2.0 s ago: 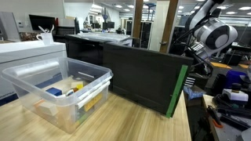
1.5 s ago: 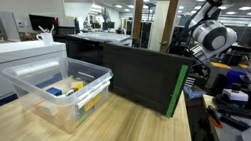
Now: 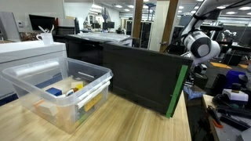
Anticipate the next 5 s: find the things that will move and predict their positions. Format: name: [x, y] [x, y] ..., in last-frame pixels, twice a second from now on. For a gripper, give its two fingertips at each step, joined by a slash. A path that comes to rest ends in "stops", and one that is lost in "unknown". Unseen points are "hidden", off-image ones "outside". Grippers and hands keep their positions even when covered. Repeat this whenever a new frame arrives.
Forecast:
green snack bag: hidden hidden hidden hidden hidden hidden hidden hidden hidden [147, 58] [145, 41]
black robot gripper: [161, 85]/[158, 78] [159, 84]/[157, 78] [157, 83]/[156, 77] [156, 83]/[154, 77] [155, 82]/[154, 78] [155, 81]/[154, 80] [155, 81]/[154, 80] [156, 77]/[155, 76] [156, 68]/[155, 66] [152, 52]/[151, 50] [149, 34]/[148, 33]

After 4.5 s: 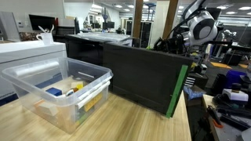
green snack bag: [147, 58] [145, 41] [147, 39] [147, 41] [146, 45] [141, 48] [134, 51] [129, 52] [127, 50] [127, 49] [124, 48]
black robot gripper: [151, 51]/[151, 49] [149, 34]/[148, 32] [151, 31]/[151, 30] [153, 34]/[153, 32] [151, 40]/[151, 38] [146, 44]/[145, 42] [139, 45]/[139, 43] [134, 45]/[133, 44] [131, 44]/[131, 42] [131, 43]/[131, 42] [129, 43]/[129, 41]

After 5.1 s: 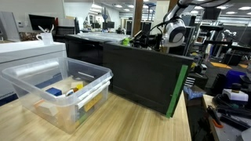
black robot gripper: [128, 43]/[128, 41] [127, 44]/[127, 43] [126, 46]/[125, 44] [125, 47]/[124, 45] [124, 47]/[123, 45] [124, 51]/[124, 48] [130, 58]/[129, 52] [140, 67]/[138, 61] [141, 69]/[139, 63] [136, 65]/[134, 59] [132, 57]/[130, 51]

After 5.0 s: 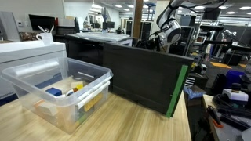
black robot gripper: [132, 57]/[130, 51] [125, 58]/[123, 53] [124, 65]/[122, 59] [121, 63]/[119, 57] [118, 60]/[116, 54] [116, 61]/[114, 56] [116, 61]/[114, 56] [123, 62]/[121, 56] [137, 64]/[133, 58] [151, 54]/[146, 47] [151, 39]/[146, 30]

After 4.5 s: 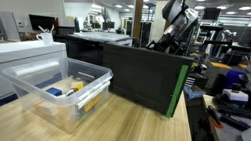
black robot gripper: [151, 55]/[146, 49] [151, 40]/[146, 32] [152, 26]/[146, 17] [148, 26]/[144, 19] [147, 30]/[145, 26] [147, 36]/[154, 37] [153, 44]/[169, 49] [155, 49]/[176, 53] [153, 48]/[176, 52] [157, 51]/[185, 57] [162, 57]/[194, 64]

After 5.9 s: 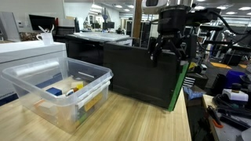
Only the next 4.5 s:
black microwave door with green handle: [144, 74] [141, 70] [138, 67] [134, 64] [131, 63] [128, 62] [126, 61] [125, 61] [123, 61] [122, 60]
black robot gripper: [154, 65]/[178, 70] [150, 60]/[165, 61] [149, 61]/[159, 63] [149, 56]/[155, 57] [148, 53]/[152, 54] [144, 47]/[148, 48] [140, 47]/[145, 49] [136, 46]/[141, 48] [133, 42]/[139, 44] [131, 44]/[137, 47]

